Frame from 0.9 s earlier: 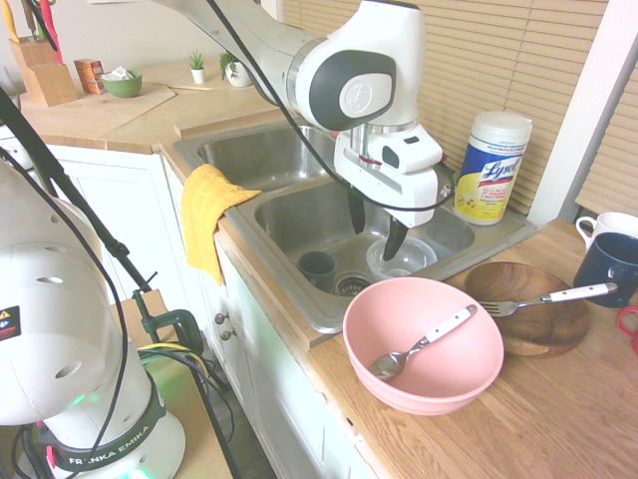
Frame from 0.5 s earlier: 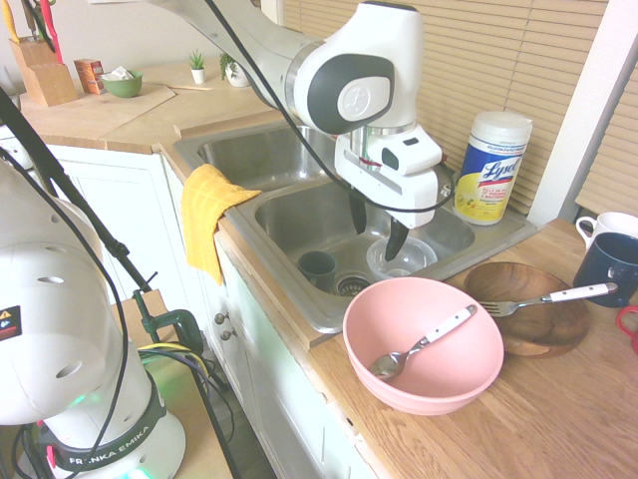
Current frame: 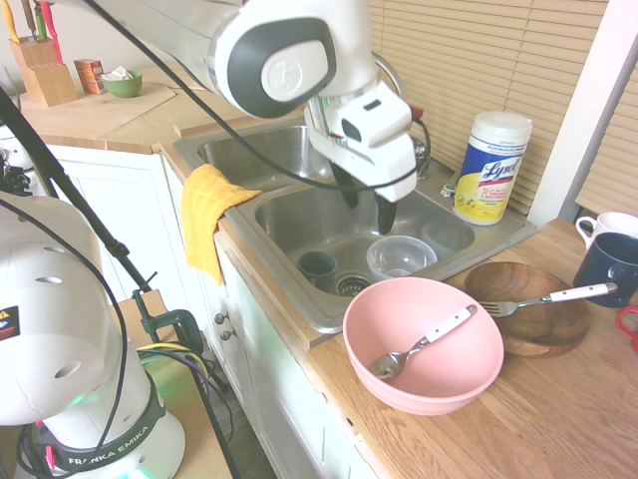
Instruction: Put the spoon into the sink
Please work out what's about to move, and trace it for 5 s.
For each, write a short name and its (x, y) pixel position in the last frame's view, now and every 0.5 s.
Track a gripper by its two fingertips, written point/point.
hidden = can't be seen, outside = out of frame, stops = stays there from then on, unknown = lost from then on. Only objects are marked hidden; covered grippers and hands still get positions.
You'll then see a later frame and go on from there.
metal spoon with white handle: (422, 343) (422, 343) (422, 343) (422, 343) (422, 343) (422, 343) (422, 343) (423, 343) (425, 328) (409, 276) (364, 200)
gripper: (386, 231)/(356, 209) (422, 243)/(389, 214) (445, 298)/(408, 260) (451, 336)/(411, 298) (466, 349)/(425, 311) (472, 350)/(429, 313) (467, 347)/(437, 321) (459, 339)/(446, 329) (455, 320)/(454, 319) (455, 236)/(453, 235) (388, 170)/(386, 170)

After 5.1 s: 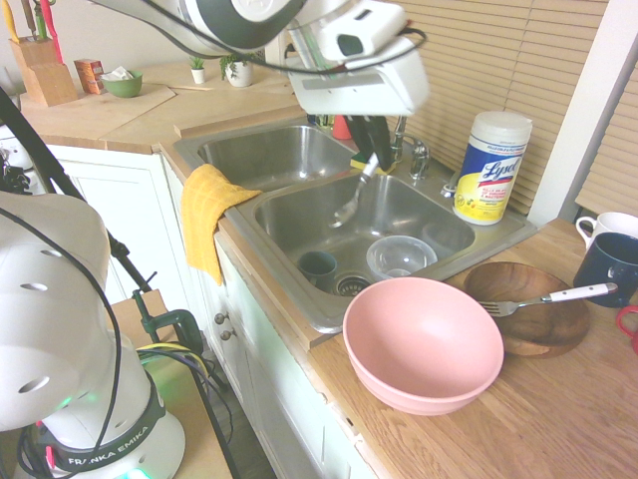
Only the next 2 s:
metal spoon with white handle: (358, 190) (349, 193) (357, 247) (359, 258) (360, 266)
gripper: (381, 164)/(379, 164) (368, 177)/(367, 177) (374, 234)/(373, 234) (378, 259)/(377, 259) (382, 251)/(376, 251)

